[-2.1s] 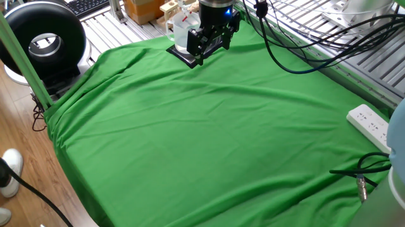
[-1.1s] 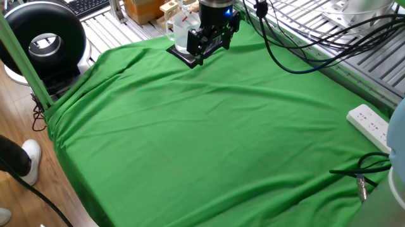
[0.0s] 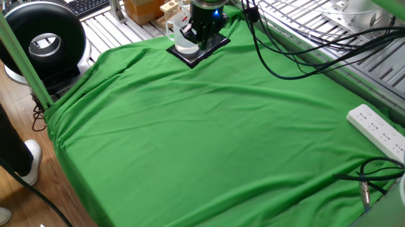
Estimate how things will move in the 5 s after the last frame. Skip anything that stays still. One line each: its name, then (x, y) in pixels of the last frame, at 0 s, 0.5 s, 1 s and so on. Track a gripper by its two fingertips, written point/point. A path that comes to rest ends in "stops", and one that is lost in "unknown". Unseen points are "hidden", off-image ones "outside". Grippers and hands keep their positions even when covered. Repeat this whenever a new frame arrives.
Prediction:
gripper: (200, 46)/(201, 46) (194, 43)/(194, 43) (192, 43)/(192, 43) (192, 45)/(192, 45) (194, 53)/(194, 52) (191, 50)/(191, 50) (182, 39)/(183, 39) (177, 36)/(177, 36) (171, 34)/(172, 34) (168, 33)/(168, 33) (169, 26)/(169, 26)

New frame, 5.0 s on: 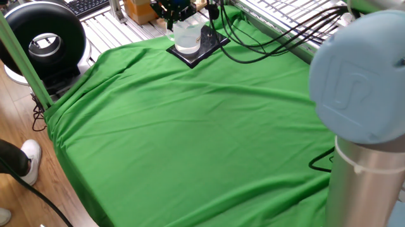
gripper: (169, 26)/(170, 26) (170, 30)/(170, 31) (170, 31)/(170, 31) (169, 34)/(170, 34) (166, 27)/(167, 27) (173, 30)/(174, 30) (178, 32)/(178, 32) (181, 25)/(181, 25) (178, 20)/(178, 20) stops

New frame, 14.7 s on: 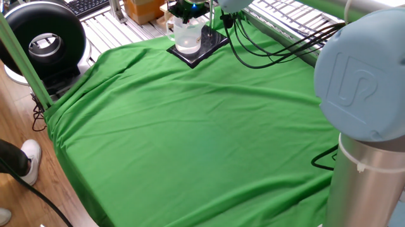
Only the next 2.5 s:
gripper: (184, 20)/(185, 20) (180, 21)/(180, 21) (173, 23)/(173, 23) (166, 30)/(166, 30) (178, 43)/(178, 43) (184, 50)/(185, 50)

